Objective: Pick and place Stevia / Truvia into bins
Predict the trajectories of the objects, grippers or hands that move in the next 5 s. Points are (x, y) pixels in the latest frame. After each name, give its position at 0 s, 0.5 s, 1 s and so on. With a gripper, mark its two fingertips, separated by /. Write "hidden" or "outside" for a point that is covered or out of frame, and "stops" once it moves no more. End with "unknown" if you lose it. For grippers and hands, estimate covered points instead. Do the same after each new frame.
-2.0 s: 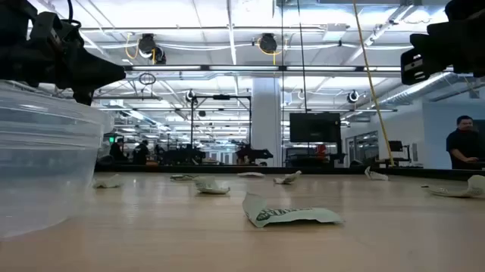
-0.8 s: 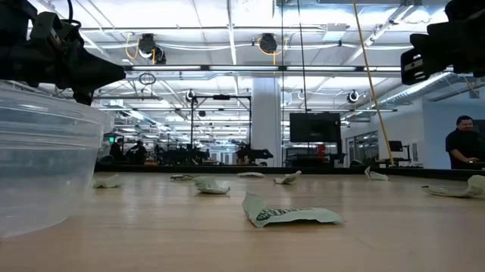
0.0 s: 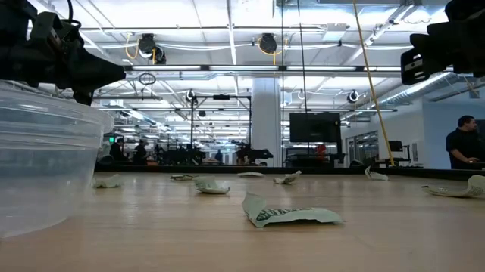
green sweetener packet: (377, 175) (377, 175) (377, 175) (377, 175) (377, 175) (377, 175) (377, 175) (380, 176) (372, 176) (346, 134) (377, 3)
robot's left gripper: (125, 75)/(124, 71) (125, 76)/(124, 71) (125, 76)/(124, 71) (128, 77)/(128, 73) (129, 48)/(130, 44) (159, 60)/(161, 57) (172, 71)/(175, 68) (171, 72)/(174, 70) (171, 72)/(174, 70) (170, 76)/(172, 73) (169, 78)/(171, 76)
robot's right gripper: (426, 61)/(412, 67) (426, 60)/(412, 66) (422, 62)/(409, 66) (371, 65)/(369, 67) (354, 89)/(355, 88) (360, 138)/(362, 138) (366, 161)/(369, 162) (371, 181)/(375, 181) (370, 189)/(371, 189) (337, 135)/(337, 135) (383, 11)/(382, 11)

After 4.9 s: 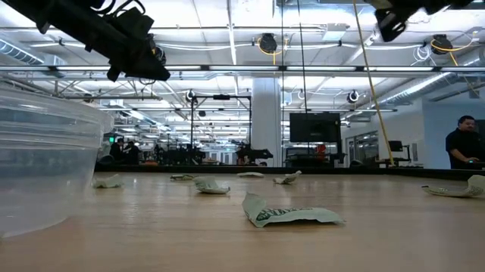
robot's left gripper: (169, 78)/(171, 76) (169, 79)/(172, 77) (162, 91)/(164, 90) (161, 93)/(163, 91) (160, 95)/(162, 93) (161, 94)/(163, 91) (183, 93)/(185, 89) (195, 134)/(198, 132) (186, 167)/(189, 166) (185, 172)/(187, 171) (187, 166)/(189, 166)
robot's right gripper: (363, 10)/(363, 10) outside outside outside outside outside (406, 4)/(395, 7) (388, 6)/(384, 9) (378, 53)/(373, 56) (354, 77)/(352, 80) (355, 101)/(353, 103)

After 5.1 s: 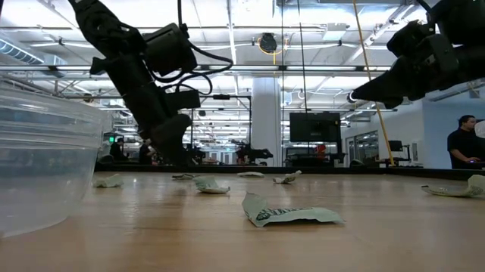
green sweetener packet: (184, 177) (184, 177) (188, 176) (177, 159) (106, 80) (49, 31) (43, 103) (36, 175) (32, 191) (27, 207) (27, 207)
robot's left gripper: (185, 167)/(187, 168) (186, 165)/(188, 167) (185, 179)/(186, 181) (187, 173)/(187, 173) (153, 24)/(153, 24) (11, 18)/(11, 18) outside (16, 134)/(13, 130) (0, 136)/outside outside (93, 54)/(94, 27)
robot's right gripper: (355, 100)/(353, 102) (355, 100)/(353, 102) (355, 99)/(353, 102) (353, 94)/(352, 96) (353, 96)/(351, 99) (351, 92)/(350, 95) (348, 71)/(346, 74) stops

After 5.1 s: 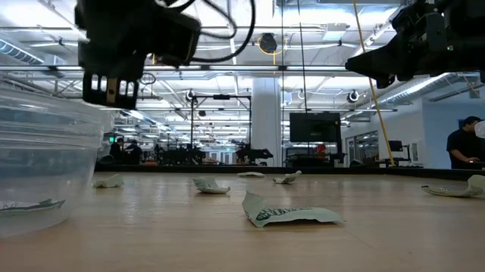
green sweetener packet: (108, 182) (108, 182) (108, 182) (108, 182) (108, 182) (107, 182) (105, 181) (104, 179) (99, 147) (65, 61) (15, 142)
robot's left gripper: (93, 74)/(94, 52) (138, 125)/(141, 122) (118, 164)/(118, 163) (116, 172)/(115, 172) (118, 172)/(118, 172) (118, 172)/(119, 172) (113, 185)/(113, 187) (111, 184)/(110, 186) (103, 155)/(103, 155) (44, 23)/(43, 22) (8, 136)/(2, 133)
robot's right gripper: (348, 70)/(346, 73) (347, 74)/(346, 76) (347, 82)/(346, 84) (346, 86)/(345, 88) (346, 86)/(345, 88) (346, 87)/(345, 89) (347, 88)/(345, 91) (347, 88)/(345, 91) (347, 88)/(345, 91) (347, 88)/(345, 91) (344, 61)/(343, 63)

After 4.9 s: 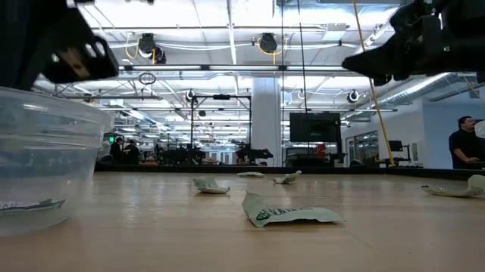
green sweetener packet: (9, 125) (28, 179) (33, 190) (35, 194) stops
green sweetener packet: (251, 175) (251, 175) (251, 175) (251, 175) (251, 175) (251, 175) (251, 174) (249, 173) (294, 137) hidden hidden
robot's left gripper: outside (20, 138)/outside (104, 76)/(98, 59) (174, 37)/(175, 30) (182, 38)/(183, 33) (189, 44)/(190, 41) (189, 46)/(189, 43) (184, 56)/(184, 53) stops
robot's right gripper: (344, 69)/(343, 71) (346, 35)/(345, 37) (326, 52)/(325, 54) (279, 121)/(280, 121) (270, 161)/(272, 159) (246, 160)/(251, 157) (255, 184)/(262, 180) (257, 188)/(258, 187) (290, 152)/(290, 152) (479, 68)/(478, 68) outside

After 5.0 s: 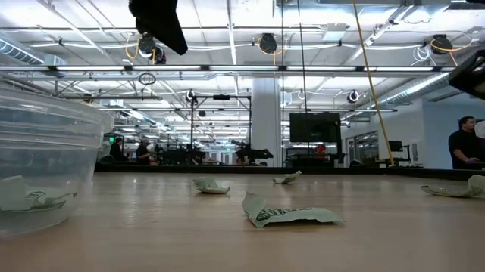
robot's left gripper: (184, 53)/(185, 50) (184, 53)/(186, 50) (192, 47)/(194, 44) (205, 69)/(206, 66) (261, 124)/(262, 124) (284, 163)/(287, 166) (288, 164)/(291, 168) (289, 164)/(292, 166) (289, 177)/(292, 181) (288, 184)/(289, 185) (292, 164)/(293, 165)
robot's right gripper: outside outside outside (453, 33)/(430, 42) (404, 38)/(391, 40) stops

